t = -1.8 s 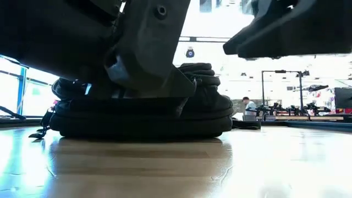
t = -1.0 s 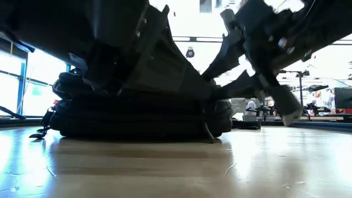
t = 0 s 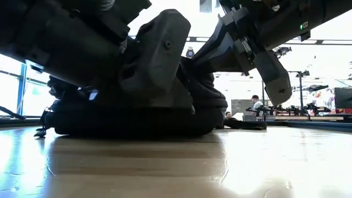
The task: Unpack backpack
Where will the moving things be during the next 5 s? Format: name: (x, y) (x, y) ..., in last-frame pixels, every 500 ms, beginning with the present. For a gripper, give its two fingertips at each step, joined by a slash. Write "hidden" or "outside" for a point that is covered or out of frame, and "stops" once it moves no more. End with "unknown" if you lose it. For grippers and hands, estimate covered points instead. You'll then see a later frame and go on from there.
black backpack: (136, 99) (145, 98) (145, 98) (146, 98) (146, 98) (153, 100) (163, 99) (166, 99) (172, 100) (171, 100) (174, 101)
robot's left gripper: (174, 88)/(195, 87) (190, 84)/(209, 82) (179, 62)/(199, 54) (192, 78)/(210, 76) (156, 61)/(157, 61) (73, 95)/(73, 96) (76, 93)/(77, 93) (139, 109)/(151, 114) (163, 89)/(176, 91) (146, 96)/(146, 96) (99, 107)/(99, 107)
robot's right gripper: (189, 67)/(189, 67) (193, 69)/(193, 69) (195, 69)/(195, 69) (195, 69)/(195, 68) (204, 76)/(204, 75) (218, 86)/(218, 86) (227, 75)/(227, 74) (227, 76)/(227, 76) (225, 77)/(225, 77) (226, 79)/(226, 79) (231, 89)/(231, 88)

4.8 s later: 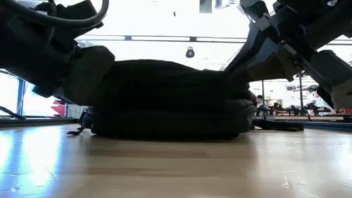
black backpack: (171, 101) (180, 102) (190, 101) (201, 99) (220, 99) (246, 92) (263, 84) (263, 84) (264, 87) (263, 92) (262, 96)
robot's left gripper: (112, 99)/(112, 99) (117, 110)/(117, 110) (151, 91)/(151, 91) (185, 25)/(185, 25) (113, 92)/(114, 92) (85, 78)/(85, 78) (68, 69)/(68, 69) (113, 73)/(116, 76) (155, 84)/(160, 86) (178, 26)/(179, 26) (174, 27)/(174, 27)
robot's right gripper: (228, 84)/(228, 84) (260, 116)/(260, 115) (284, 59)/(254, 43) (196, 100)/(184, 62) (234, 90)/(233, 89) (304, 69)/(302, 68) (304, 19)/(293, 6) outside outside (203, 73)/(202, 44) (209, 35)/(210, 11)

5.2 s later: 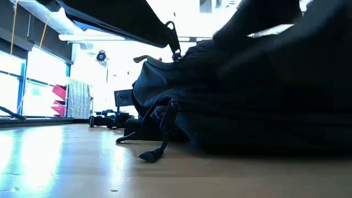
black backpack: (262, 96) (256, 103) (257, 103) (258, 103) (260, 103) (258, 102) (251, 102) (248, 102) (248, 102) (247, 101) (253, 104)
robot's left gripper: (170, 25)/(170, 25) (125, 86)/(125, 86) (164, 76)/(176, 77) (191, 88)/(206, 92) (198, 71)/(214, 73) (179, 78)/(180, 79) (146, 76)/(147, 77) (134, 88)/(135, 89) (119, 86)/(124, 93) (103, 52)/(108, 55) (154, 72)/(154, 72)
robot's right gripper: (219, 78)/(215, 46) (228, 98)/(226, 77) (232, 90)/(232, 88) (236, 86)/(236, 83) (237, 88)/(237, 86) (237, 88)/(236, 85) (251, 106)/(249, 102) (252, 102)/(250, 99) (214, 22)/(209, 13) (278, 15)/(267, 6) (317, 103)/(293, 86)

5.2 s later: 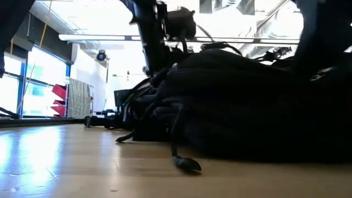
black backpack: (255, 106) (224, 97) (159, 80) (145, 81) (86, 85) (78, 82) (72, 82) (68, 84) (71, 84) stops
robot's left gripper: (166, 96)/(166, 96) (87, 117)/(87, 117) outside (54, 48)/(54, 48) outside outside outside outside outside outside (83, 18)/(83, 18)
robot's right gripper: (322, 123)/(300, 105) outside/(346, 49) (311, 14)/(308, 10) outside (221, 100)/(220, 93) (240, 70)/(239, 64) (202, 81)/(196, 78) (180, 108)/(181, 106) (209, 32)/(207, 35) (254, 49)/(255, 54) (258, 51)/(257, 58)

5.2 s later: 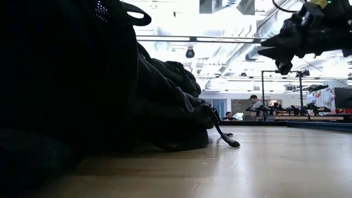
robot's left gripper: (78, 33)/(78, 33) (88, 33)/(88, 33) (96, 50)/(96, 50) (97, 52)/(97, 52) (95, 44)/(95, 44) (95, 44)/(95, 44) (95, 46)/(95, 46) (95, 44)/(95, 44) stops
robot's right gripper: (260, 45)/(258, 51) (271, 47)/(268, 51) (264, 77)/(266, 79) (264, 77)/(265, 79) (275, 44)/(272, 49) (282, 41)/(278, 46) (281, 43)/(277, 48) stops

